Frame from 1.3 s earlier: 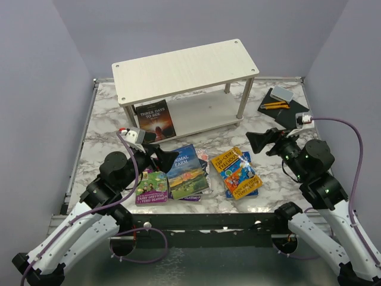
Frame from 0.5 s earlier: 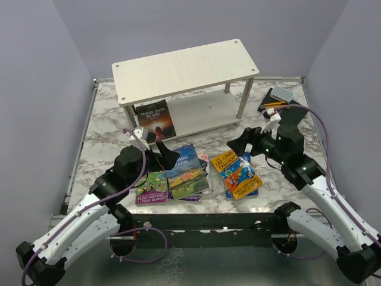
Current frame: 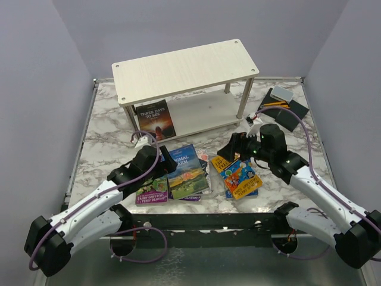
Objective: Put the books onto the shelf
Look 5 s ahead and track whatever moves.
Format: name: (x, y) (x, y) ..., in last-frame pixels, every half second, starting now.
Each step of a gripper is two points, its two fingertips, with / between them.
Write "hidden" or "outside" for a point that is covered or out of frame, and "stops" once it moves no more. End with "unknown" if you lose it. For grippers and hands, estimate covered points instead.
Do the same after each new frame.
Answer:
Animal Farm book: (185, 172) (186, 172) (186, 172) (187, 172) (190, 167) (193, 163) (197, 158) (202, 156) (205, 155) (204, 153) (202, 152)
robot's left gripper: (158, 170)/(176, 163) (166, 172)/(180, 166) (169, 173)/(175, 169) (171, 172)/(173, 171) (174, 166)/(174, 166) (179, 159)/(179, 159) (184, 150)/(184, 150) (186, 148)/(186, 148) (187, 148)/(187, 148) (189, 153)/(192, 155) (196, 158)/(196, 158)
robot's right gripper: (218, 152)/(232, 149) (219, 154)/(232, 151) (219, 156)/(232, 154) (219, 157)/(231, 155) (216, 161)/(226, 159) (212, 161)/(220, 159) (210, 157)/(217, 155) (214, 161)/(216, 157) (217, 160)/(217, 160) (217, 159)/(217, 159) (216, 156)/(216, 156)

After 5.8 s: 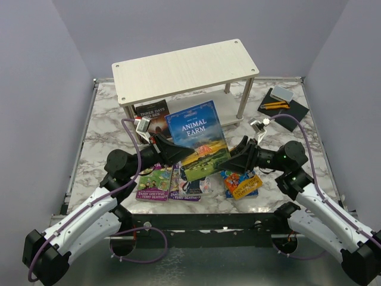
Animal Farm book: (198, 142) (197, 140) (201, 138) (204, 137) (191, 130) (175, 121) (161, 114) (154, 117) stops
robot's left gripper: (193, 148)/(193, 148) (193, 147)/(193, 147) (189, 143)/(191, 147) (166, 141)/(182, 142) (149, 138)/(169, 141) (147, 137)/(167, 143) (150, 138)/(170, 145) stops
robot's right gripper: (219, 164)/(218, 160) (218, 158)/(218, 157) (218, 155)/(218, 155) (216, 152)/(216, 152) (202, 144)/(202, 144) (182, 125)/(182, 125) (167, 121)/(167, 121) (162, 129)/(162, 129) (161, 127)/(162, 127) (163, 130)/(164, 130) (164, 130)/(164, 130)

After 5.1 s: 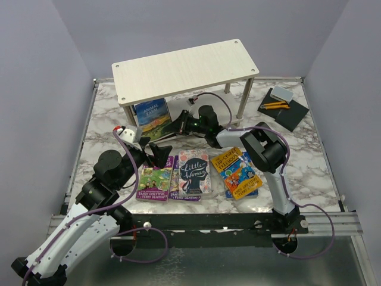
robot's left gripper: (152, 138)/(171, 146) (152, 138)/(171, 146) (152, 138)/(171, 146) (151, 138)/(171, 146) (150, 137)/(170, 146) (150, 137)/(170, 146) (150, 137)/(170, 146) (150, 137)/(170, 146) (151, 138)/(171, 146) (157, 142)/(175, 148) (167, 163)/(184, 163)
robot's right gripper: (164, 130)/(164, 131) (159, 135)/(162, 136) (160, 132)/(168, 133) (168, 128)/(178, 130) (179, 117)/(179, 117) (177, 113)/(177, 113) (172, 110)/(172, 110) (169, 110)/(169, 110) (175, 114)/(175, 114) (194, 121)/(199, 121) (205, 154)/(216, 154)

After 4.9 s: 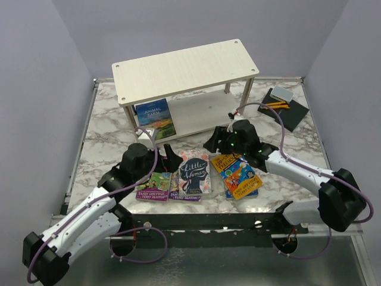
Little Women book: (195, 172) (195, 172) (195, 172) (195, 172) (195, 172) (196, 172) (197, 172) (197, 171) (198, 169) (203, 164) (206, 155)
robot's left gripper: (165, 157)/(182, 159) (174, 174)/(189, 172) (180, 175)/(186, 174) (181, 175)/(185, 174) (181, 174)/(184, 174) (181, 174)/(183, 174) (182, 174)/(184, 174) (183, 174)/(184, 174) (184, 173)/(185, 173) (185, 170)/(195, 169) (195, 163)/(200, 163)
robot's right gripper: (204, 145)/(215, 146) (204, 175)/(214, 176) (202, 177)/(212, 179) (199, 176)/(208, 179) (202, 175)/(212, 177) (201, 175)/(210, 177) (207, 177)/(210, 177) (205, 176)/(210, 177) (206, 175)/(207, 175) (213, 170)/(214, 170) (218, 162)/(218, 162)

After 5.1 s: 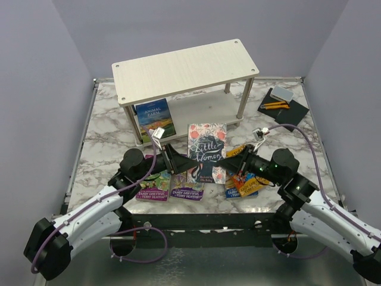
Little Women book: (207, 153) (205, 150) (202, 149) (198, 139) (197, 136) (194, 101) (161, 71) (149, 66) (148, 68) (149, 70) (149, 72)
robot's left gripper: (196, 162)/(199, 162) (197, 161)/(197, 161) (194, 158)/(194, 159) (192, 151)/(192, 151) (191, 147)/(191, 148) (167, 126)/(178, 133) (145, 136)/(164, 141) (154, 144)/(173, 152) stops
robot's right gripper: (218, 161)/(219, 161) (216, 158)/(217, 157) (214, 158)/(216, 154) (211, 165)/(210, 161) (212, 159)/(212, 158) (204, 128)/(205, 127) (171, 93)/(173, 92) (159, 85)/(161, 86) (160, 85)/(162, 86) (159, 84)/(161, 86) (159, 81)/(165, 85)

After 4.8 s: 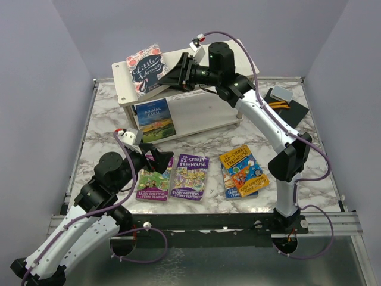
robot's left gripper: (154, 144)/(173, 152) (154, 144)/(172, 152) (147, 139)/(168, 144) (127, 132)/(151, 131) (128, 145)/(150, 145) (127, 145)/(150, 145) (127, 145)/(150, 145) (128, 146)/(150, 145) (133, 146)/(155, 147) (153, 153)/(173, 154) (176, 162)/(193, 162)
robot's right gripper: (158, 82)/(163, 86) (162, 80)/(171, 84) (180, 84)/(190, 84) (179, 94)/(179, 94) (158, 99)/(158, 99) (149, 100)/(149, 100) (143, 98)/(143, 98) (140, 98)/(140, 98) (170, 117)/(176, 114) (208, 152)/(225, 149) (241, 149)/(260, 154)

